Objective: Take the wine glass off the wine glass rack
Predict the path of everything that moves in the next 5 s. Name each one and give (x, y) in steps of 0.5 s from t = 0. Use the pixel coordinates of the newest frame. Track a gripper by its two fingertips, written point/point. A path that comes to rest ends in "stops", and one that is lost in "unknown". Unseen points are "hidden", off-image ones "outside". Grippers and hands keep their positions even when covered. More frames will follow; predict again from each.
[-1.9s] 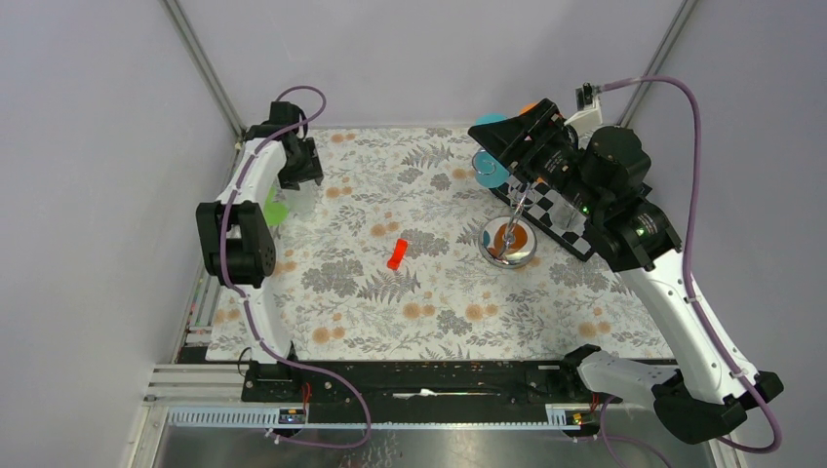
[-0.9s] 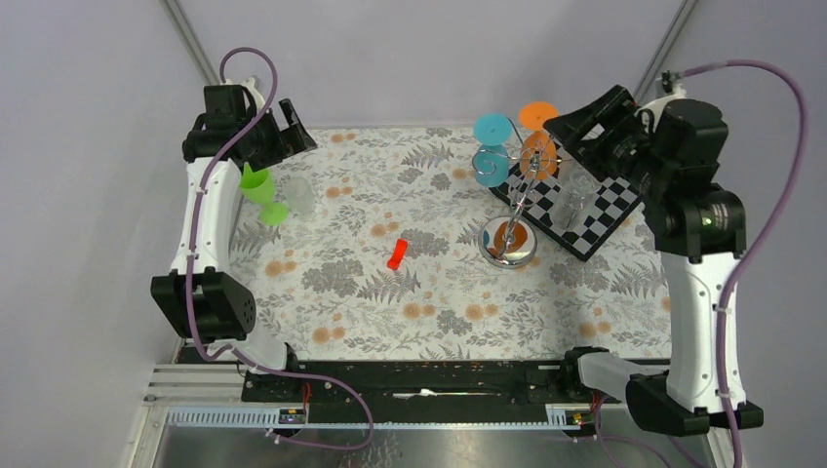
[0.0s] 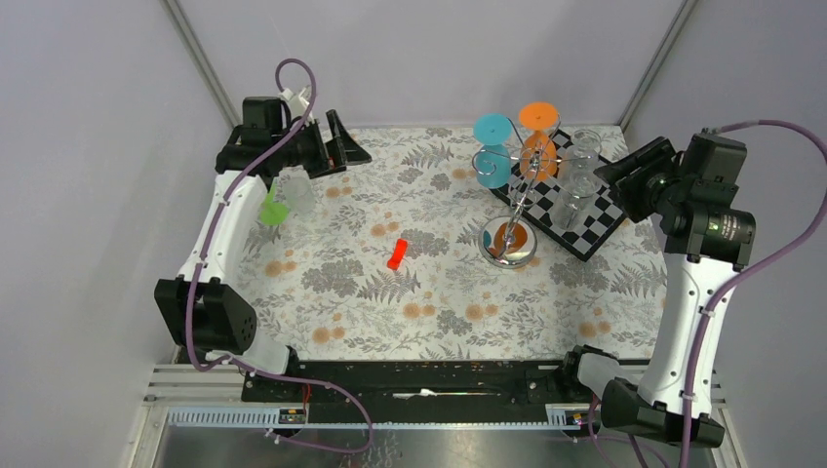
clear wine glass: (572, 202) (572, 202) (572, 202) (584, 204) (589, 205) (589, 211) (578, 202) (570, 193) (578, 189) (599, 197) (611, 205)
robot's right gripper: (599, 171)/(612, 191) (596, 174)/(606, 190) (591, 174)/(596, 185) (595, 175)/(596, 177) (596, 175)/(597, 176) (600, 182)/(600, 183) (588, 180)/(588, 181) (585, 165)/(585, 166) (590, 157)/(590, 158) (610, 167)/(610, 168) (632, 176)/(633, 178)

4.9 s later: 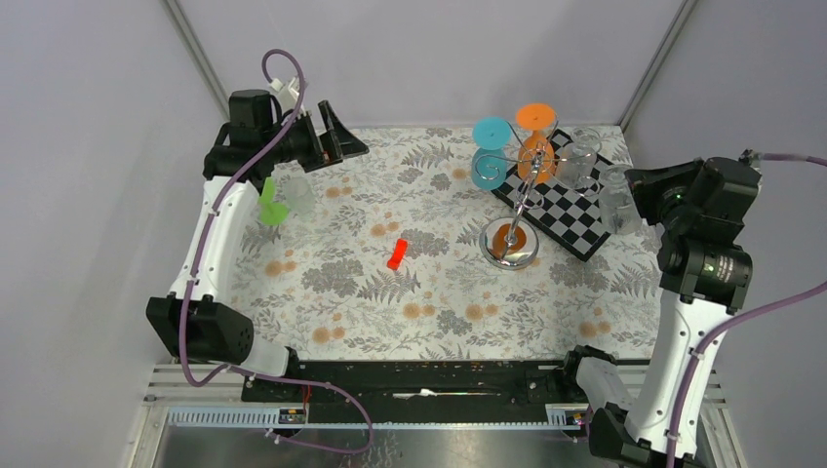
clear wine glass: (618, 202) (589, 216) (560, 229) (542, 207) (533, 167) (514, 121) (496, 106) (483, 98) (473, 93) (463, 83) (419, 85)
robot's left gripper: (343, 158)/(368, 148) (353, 155)/(376, 144) (377, 153)/(398, 141) (410, 166)/(420, 148) (446, 153)/(433, 130) (457, 136)/(432, 113) (462, 122)/(441, 98) (461, 100)/(444, 86) (445, 87)/(437, 84) (438, 84)/(437, 83) (401, 69)/(400, 68)
robot's right gripper: (630, 173)/(631, 174) (611, 187)/(612, 188) (575, 202)/(575, 203) (567, 186)/(566, 186) (580, 144)/(579, 145) (552, 89)/(552, 90) (541, 69)/(540, 70) (526, 69)/(525, 70) (523, 63)/(521, 64) (524, 63)/(514, 69) (504, 77)/(488, 101)

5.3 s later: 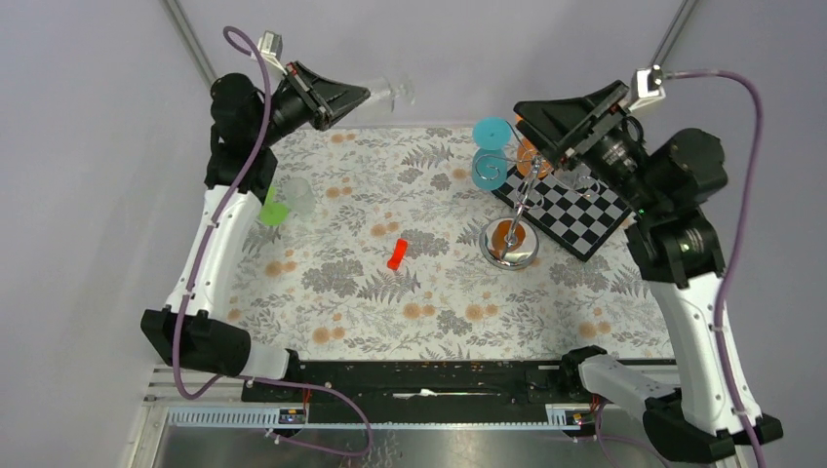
clear wine glass: (381, 97) (337, 177) (338, 201) stops
robot's left gripper: (369, 91)/(369, 91) (338, 176)/(339, 175) (349, 198)/(350, 198) (346, 195)/(353, 194) (337, 179)/(355, 175) (352, 136)/(380, 132) (371, 151)/(392, 144) (370, 151)/(391, 144) (368, 157)/(390, 148) stops
robot's right gripper: (517, 103)/(520, 120) (519, 139)/(535, 155) (526, 145)/(544, 159) (531, 142)/(550, 158) (543, 140)/(562, 158) (592, 123)/(616, 140) (618, 133)/(634, 151) (602, 126)/(609, 139) (592, 124)/(596, 136) (593, 117)/(596, 130) (590, 125)/(593, 136)

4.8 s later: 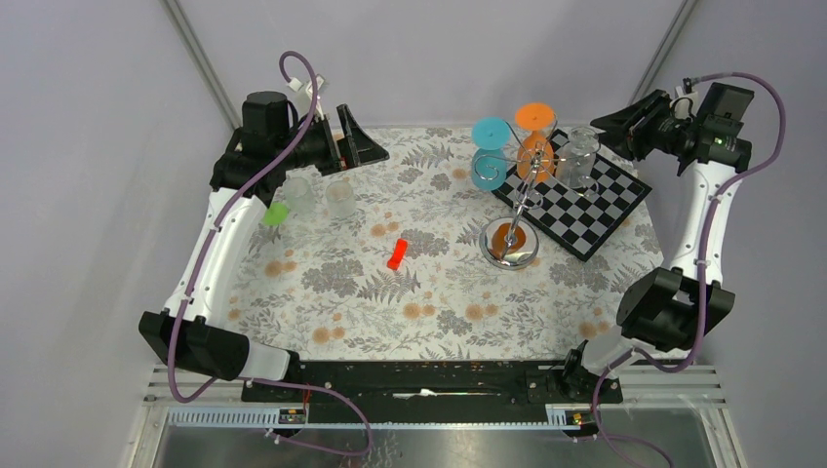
clear wine glass: (579, 158) (579, 158) (581, 158) (583, 159) (590, 163) (587, 164) (572, 161) (570, 148) (574, 135) (588, 118) (574, 82)
robot's left gripper: (363, 161)/(387, 153) (363, 162)/(387, 155) (362, 163)/(387, 155) (360, 162)/(386, 155) (354, 159)/(382, 153) (354, 158)/(381, 152) (354, 158)/(381, 152) (354, 158)/(381, 152) (354, 158)/(381, 151) (352, 157)/(379, 150) (349, 150)/(376, 142)
robot's right gripper: (591, 123)/(594, 135) (588, 127)/(589, 136) (589, 134)/(589, 134) (593, 130)/(593, 130) (601, 135)/(601, 135) (600, 135)/(600, 135) (586, 137)/(586, 137) (576, 125)/(576, 125) (584, 112)/(584, 112) (599, 91)/(599, 91) (595, 56)/(595, 56)

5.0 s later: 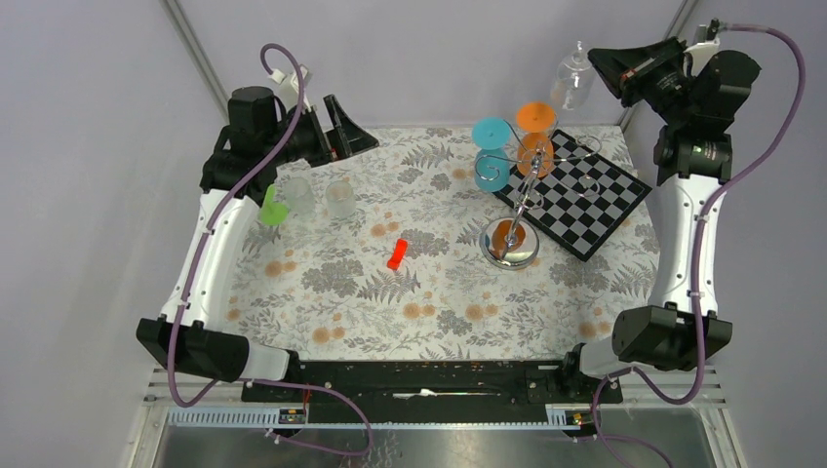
clear wine glass: (572, 79) (508, 72) (450, 79) (416, 78) (402, 71) (387, 67) (385, 67) (380, 66) (364, 100) (367, 145) (378, 184)
robot's left gripper: (351, 149)/(377, 141) (371, 137)/(386, 121) (388, 101)/(382, 84) (393, 84)/(366, 71) (386, 81)/(367, 73) (364, 71)/(363, 71) (362, 70)/(360, 70) (355, 68)/(353, 68) (330, 81)/(330, 81) (366, 141)/(366, 140) (390, 171)/(391, 170)
robot's right gripper: (590, 53)/(590, 53) (529, 46)/(529, 46) (470, 50)/(470, 50) (442, 50)/(442, 50) (431, 41)/(431, 41) (429, 36)/(429, 36) (428, 32)/(423, 39) (430, 29)/(416, 48) (436, 66)/(438, 92) (444, 78)/(454, 101) (459, 96)/(472, 116)

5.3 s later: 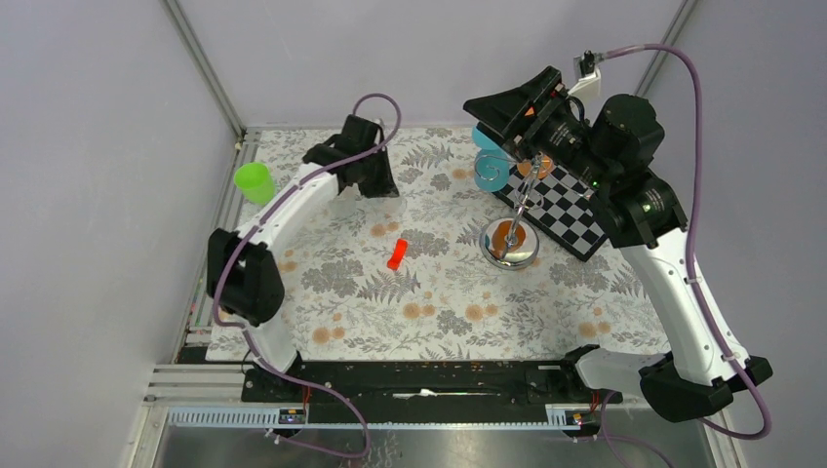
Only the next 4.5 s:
robot's left gripper: (395, 194)/(397, 193) (391, 211)/(392, 211) (390, 205)/(394, 205) (382, 186)/(399, 186) (346, 143)/(386, 140) (341, 157)/(380, 154) stops
robot's right gripper: (466, 103)/(479, 121) (464, 105)/(477, 124) (462, 109)/(476, 127) (462, 113)/(477, 131) (488, 115)/(509, 131) (501, 126)/(525, 139) (499, 129)/(518, 144) (497, 124)/(513, 139) (493, 127)/(501, 134) (497, 126)/(497, 126)

